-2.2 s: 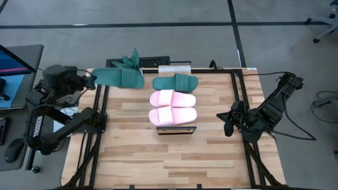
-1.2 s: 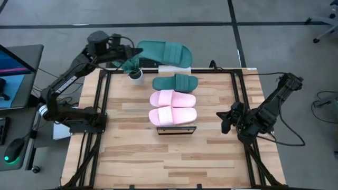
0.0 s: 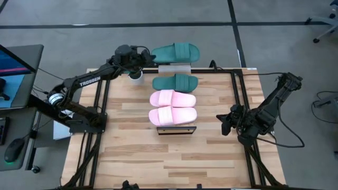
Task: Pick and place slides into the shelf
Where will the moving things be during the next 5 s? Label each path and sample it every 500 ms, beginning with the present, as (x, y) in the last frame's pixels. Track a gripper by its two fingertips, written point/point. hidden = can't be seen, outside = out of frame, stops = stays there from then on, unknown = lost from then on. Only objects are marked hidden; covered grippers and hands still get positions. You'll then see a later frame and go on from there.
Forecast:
green slide sandal: (175, 53) (175, 59) (175, 64) (175, 66) stops
robot's left gripper: (154, 57)/(154, 57) (153, 61)/(154, 60) (156, 66)/(156, 66) (157, 72)/(158, 71) (155, 73)/(158, 73) (155, 73)/(159, 73) (155, 73)/(159, 73) (155, 73)/(159, 73) (153, 72)/(158, 72) (147, 68)/(151, 69) (134, 65)/(138, 70)
robot's right gripper: (217, 116)/(217, 116) (217, 117)/(217, 117) (216, 117)/(216, 117) (216, 117)/(216, 117) (216, 117)/(216, 117) (216, 117)/(216, 117) (216, 117)/(216, 117) (216, 117)/(216, 117) (216, 117)/(216, 117) (217, 111)/(217, 111) (227, 91)/(227, 91)

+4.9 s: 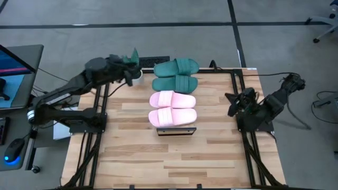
robot's left gripper: (136, 63)/(140, 67) (131, 73)/(133, 80) (133, 77)/(134, 85) (132, 80)/(133, 88) (133, 82)/(133, 90) (134, 86)/(135, 94) (134, 84)/(135, 91) (133, 83)/(135, 91) (131, 83)/(132, 91) (127, 83)/(128, 91) (127, 83)/(128, 91)
robot's right gripper: (225, 94)/(225, 94) (240, 77)/(240, 77) (243, 78)/(243, 78) (225, 93)/(225, 93) (202, 68)/(202, 68) (193, 62)/(193, 62) (198, 74)/(198, 74) (193, 93)/(193, 93) (200, 98)/(200, 98) (197, 98)/(197, 98) (198, 103)/(198, 103)

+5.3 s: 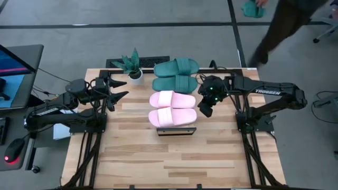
robot's left gripper: (127, 83)/(128, 91) (127, 83)/(128, 91) (127, 83)/(129, 91) (127, 84)/(129, 91) (127, 84)/(129, 91) (127, 84)/(129, 91) (127, 84)/(129, 91) (127, 84)/(129, 91) (127, 84)/(129, 91) (126, 80)/(128, 87) (132, 79)/(134, 86)
robot's right gripper: (198, 106)/(198, 106) (196, 110)/(196, 110) (195, 113)/(195, 113) (197, 117)/(197, 117) (200, 99)/(200, 99) (197, 93)/(197, 93) (194, 95)/(194, 95) (192, 99)/(192, 99) (192, 100)/(192, 100) (197, 74)/(197, 74) (211, 59)/(211, 59)

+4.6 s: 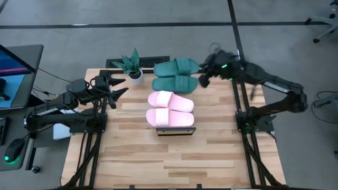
robot's left gripper: (126, 80)/(128, 87) (134, 78)/(137, 85) (133, 74)/(137, 80) (137, 77)/(140, 82) (137, 76)/(138, 79) (138, 74)/(138, 74) (138, 77)/(138, 77) (147, 78)/(147, 78) (149, 78)/(149, 78) (149, 77)/(149, 77) (151, 81)/(151, 81)
robot's right gripper: (199, 66)/(199, 66) (211, 62)/(211, 62) (211, 70)/(211, 70) (210, 73)/(210, 73) (214, 71)/(214, 71) (217, 71)/(217, 71) stops

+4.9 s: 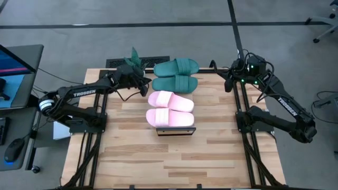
robot's left gripper: (151, 80)/(151, 80) (152, 82)/(152, 82) (153, 85)/(153, 85) (153, 86)/(153, 86) (144, 80)/(144, 80) (139, 78)/(139, 78) stops
robot's right gripper: (217, 73)/(217, 73) (217, 74)/(217, 74) (219, 74)/(219, 74) (219, 74)/(219, 74) (218, 73)/(218, 73) (207, 76)/(207, 76) (200, 78)/(200, 78) (198, 78)/(198, 78) (197, 80)/(197, 80) (196, 82)/(196, 82) (201, 80)/(201, 80)

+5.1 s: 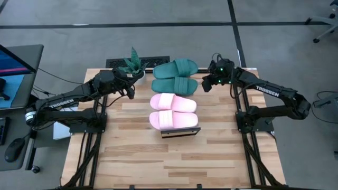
robot's right gripper: (202, 78)/(202, 78) (205, 66)/(205, 66) (209, 56)/(209, 56) (204, 56)/(204, 56) (198, 52)/(198, 52) (193, 51)/(193, 51) (191, 52)/(191, 52) (190, 55)/(190, 55) (191, 57)/(191, 57) (189, 60)/(189, 60) (188, 64)/(188, 64)

